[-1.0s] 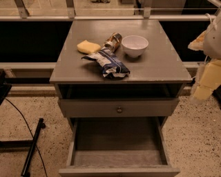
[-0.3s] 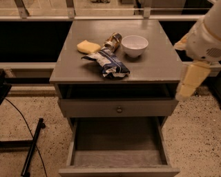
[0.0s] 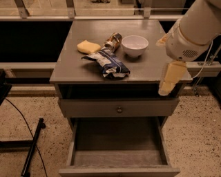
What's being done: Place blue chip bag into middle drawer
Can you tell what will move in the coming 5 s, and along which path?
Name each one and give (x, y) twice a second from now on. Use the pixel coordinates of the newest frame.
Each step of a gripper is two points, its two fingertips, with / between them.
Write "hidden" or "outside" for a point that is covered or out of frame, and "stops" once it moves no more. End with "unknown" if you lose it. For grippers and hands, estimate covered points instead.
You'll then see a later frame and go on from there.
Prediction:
blue chip bag: (108, 63) (108, 63) (108, 63) (107, 64) (105, 64) (107, 71) (110, 85) (114, 103) (118, 111) (122, 120) (125, 127)
robot gripper with yellow fingers: (157, 44)/(163, 94) (133, 41)/(139, 88) (118, 39)/(124, 83) (112, 53)/(114, 78) (110, 62)/(110, 74) (115, 63)/(117, 72) (121, 75)/(124, 83) (127, 93)/(133, 100) (132, 102)/(137, 110) (134, 115)/(140, 122) (136, 124)/(142, 130)

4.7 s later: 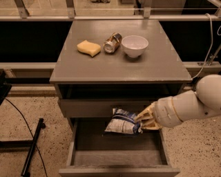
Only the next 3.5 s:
blue chip bag: (124, 123) (126, 128) (129, 134) (132, 139) (133, 142) (135, 143) (136, 147) (138, 151)
robot gripper with yellow fingers: (135, 120)/(141, 127) (137, 126)/(143, 132) (139, 132)/(144, 137) (141, 137)/(146, 141) (142, 140)/(147, 144) (143, 140)/(147, 144) (139, 133)/(151, 149) (135, 128)/(156, 154)

